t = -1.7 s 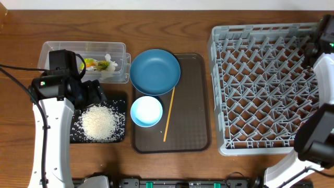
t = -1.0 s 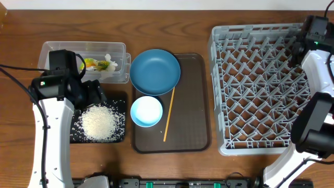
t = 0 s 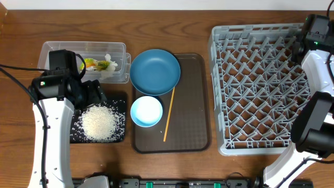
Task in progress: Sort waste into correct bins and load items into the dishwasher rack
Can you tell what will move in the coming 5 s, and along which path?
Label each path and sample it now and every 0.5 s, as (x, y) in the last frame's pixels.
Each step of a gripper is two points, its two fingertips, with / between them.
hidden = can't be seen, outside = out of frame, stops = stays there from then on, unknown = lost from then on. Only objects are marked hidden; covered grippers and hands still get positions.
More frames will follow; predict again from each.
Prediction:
small light blue bowl: (147, 111) (147, 111) (147, 111) (147, 111) (147, 111) (153, 109) (161, 107) (169, 104) (216, 91) (264, 77) (300, 68)
wooden chopstick: (169, 113) (169, 113) (169, 113) (169, 113) (169, 113) (171, 113) (173, 113) (175, 113) (181, 114) (187, 114) (191, 115)
pale green cup: hidden (328, 60) (314, 56) (310, 57) stops
robot's right gripper: outside outside (313, 59)/(320, 60) (293, 58)/(308, 59) (207, 62)/(221, 60) (162, 101)/(175, 96) (163, 115)/(163, 115) (187, 97)/(187, 97) (266, 56)/(266, 56) (316, 60)/(316, 60) (312, 71)/(312, 71)

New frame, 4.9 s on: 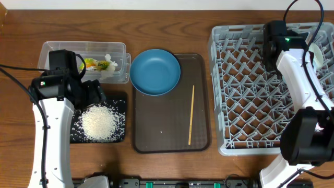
small light blue bowl: (302, 67) (294, 72) (286, 78) (291, 74) (300, 67) (296, 69) (291, 72) hidden (280, 83) stops
dark blue plate: (155, 72) (155, 72) (155, 72) (155, 72) (155, 72) (155, 72) (155, 72) (155, 72) (155, 72) (156, 73) (159, 79)
robot's right gripper: (313, 69)/(313, 69) (300, 75)/(300, 75) (297, 80)/(297, 80) (306, 73)/(306, 73) (309, 70)/(309, 70) (304, 78)/(304, 78) (280, 83)/(293, 84) (269, 73)/(293, 81) (219, 70)/(241, 73) (178, 79)/(195, 77) (181, 83)/(184, 83)

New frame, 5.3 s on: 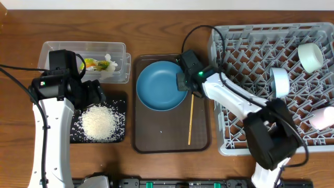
dark blue plate: (162, 86) (193, 48) (262, 22) (279, 24) (284, 31) (272, 40) (262, 48) hidden hidden hidden (243, 67)
robot's right gripper: (187, 80)/(187, 80) (229, 41)/(229, 41) (302, 21)/(302, 21) (311, 29)/(311, 29) (304, 33)/(304, 33) (282, 43)/(287, 41) (263, 56)/(277, 51) (255, 51)/(277, 48) (213, 72)/(231, 66) (185, 99)/(199, 94) (184, 118)/(198, 116)

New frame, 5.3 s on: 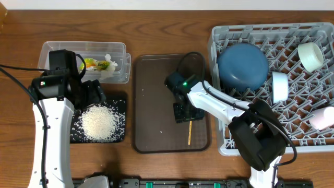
wooden chopstick: (191, 115) (186, 115) (188, 109) (208, 95) (226, 97) hidden hidden hidden hidden hidden hidden
robot's left gripper: (76, 104)/(101, 93) (76, 104)/(101, 93) (76, 104)/(101, 93) (76, 104)/(101, 93) (76, 104)/(101, 93) (76, 104)/(101, 93) (76, 104)/(101, 93) (76, 103)/(101, 93) (81, 92)/(105, 82) (99, 108)/(123, 102) (95, 108)/(120, 105)
robot's right gripper: (181, 120)/(193, 119) (184, 122)/(187, 122) (188, 121)/(188, 121) (210, 96)/(210, 96) (229, 108)/(229, 108) (228, 111)/(231, 111) (225, 110)/(232, 109) (228, 87)/(243, 90) (247, 82)/(273, 89) (250, 99)/(276, 106) (258, 102)/(287, 108)

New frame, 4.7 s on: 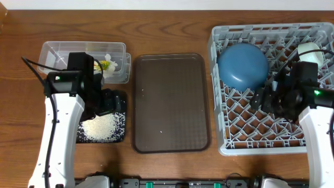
robot's left gripper: (97, 111)/(122, 105) (94, 118)/(120, 117) (90, 125)/(118, 125) stops
robot's right gripper: (251, 102)/(277, 109) (262, 112)/(293, 117) (264, 122)/(296, 127) (259, 133)/(290, 139) (259, 133)/(290, 139) (261, 129)/(292, 134) (246, 114)/(276, 110) (246, 105)/(276, 102) (249, 107)/(278, 107) stops

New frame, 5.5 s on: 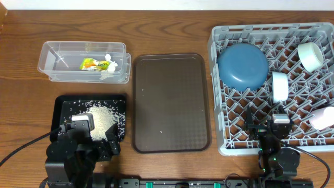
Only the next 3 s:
robot's left gripper: (91, 125)/(118, 125) (90, 128)/(118, 128) (97, 116)/(122, 117) (96, 105)/(122, 108) stops

